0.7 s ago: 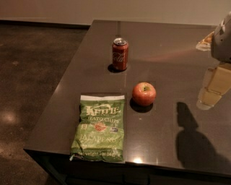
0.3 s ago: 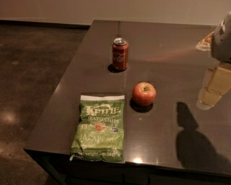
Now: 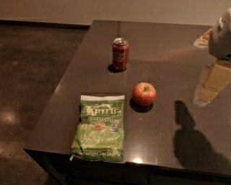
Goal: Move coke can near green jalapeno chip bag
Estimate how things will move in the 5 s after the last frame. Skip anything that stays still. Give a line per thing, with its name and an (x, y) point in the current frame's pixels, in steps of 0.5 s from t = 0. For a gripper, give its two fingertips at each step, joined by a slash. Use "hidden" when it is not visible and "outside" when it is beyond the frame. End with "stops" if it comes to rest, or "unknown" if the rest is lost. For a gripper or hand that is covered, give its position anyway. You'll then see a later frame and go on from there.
red coke can: (120, 54) (120, 54) (120, 54) (120, 54) (120, 54) (120, 54) (120, 54) (121, 54) (122, 54) (122, 56) (115, 63)
robot gripper: (198, 103)/(195, 44) (175, 88)/(180, 35) (154, 74)/(167, 33) (137, 65)/(157, 34) (127, 60)/(149, 35) (118, 60)/(141, 36) (112, 60)/(135, 37) (110, 59)/(130, 39) (113, 57)/(126, 41) (114, 57)/(123, 43) (108, 66)/(117, 49)

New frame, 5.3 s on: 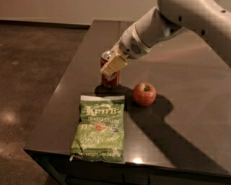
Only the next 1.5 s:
red coke can: (110, 69) (107, 73) (105, 77) (103, 79)
robot gripper: (103, 72)/(112, 53) (100, 77)/(109, 57) (98, 82)/(106, 60) (96, 85)/(104, 62)

